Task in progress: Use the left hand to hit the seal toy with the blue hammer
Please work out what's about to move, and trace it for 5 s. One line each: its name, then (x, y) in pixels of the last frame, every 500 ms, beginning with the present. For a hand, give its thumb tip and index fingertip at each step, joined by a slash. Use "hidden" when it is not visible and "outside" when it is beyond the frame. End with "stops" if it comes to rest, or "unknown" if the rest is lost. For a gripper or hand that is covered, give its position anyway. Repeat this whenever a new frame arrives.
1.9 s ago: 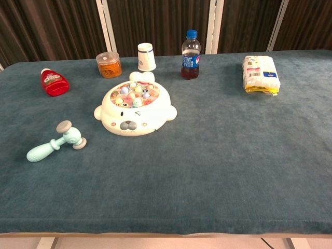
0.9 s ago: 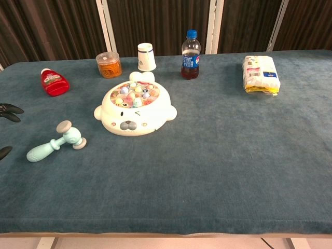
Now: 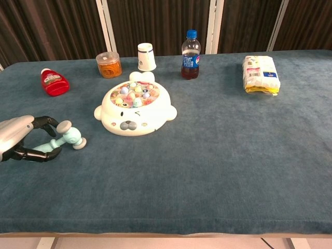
light blue toy hammer: (59, 142) (59, 142) (59, 142) (59, 142) (59, 142) (57, 141) (57, 142) (54, 138) (46, 136) (42, 117) (55, 99)
left robot hand: (61, 148)/(60, 128) (68, 147)/(62, 129) (66, 150)/(62, 129) (66, 146)/(63, 129) (64, 144)/(62, 131) (62, 145)/(59, 133) (61, 146)/(59, 135) (58, 142)/(57, 131) (52, 139)/(49, 127) (48, 119)/(45, 108) (59, 102)/(57, 91)

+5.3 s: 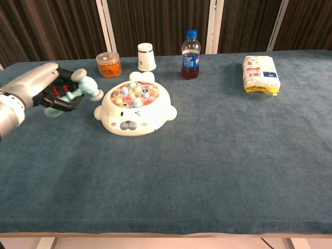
light blue toy hammer: (76, 93) (107, 77) (118, 82) (122, 85) (119, 87) (115, 82) (109, 79) (107, 82) (107, 84) (92, 83) (62, 117)
left robot hand: (80, 97)/(78, 86) (111, 80)/(107, 70) (123, 84)/(120, 73) (125, 88)/(124, 77) (123, 90)/(122, 78) (120, 85)/(118, 73) (114, 82)/(112, 71) (112, 85)/(110, 74) (112, 87)/(110, 76) (97, 86)/(95, 74) (66, 122)/(67, 108)

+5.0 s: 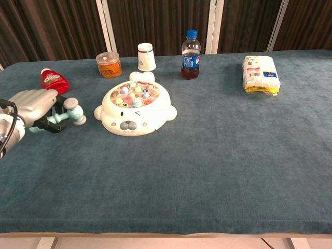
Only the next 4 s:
light blue toy hammer: (62, 117) (63, 124) (63, 129) (70, 129) (70, 128) (63, 130) stops
left robot hand: (66, 122)/(67, 108) (68, 129)/(69, 116) (69, 134)/(77, 113) (72, 136)/(79, 108) (75, 131)/(79, 114) (75, 122)/(76, 115) (72, 118)/(74, 114) (68, 110)/(70, 104) outside

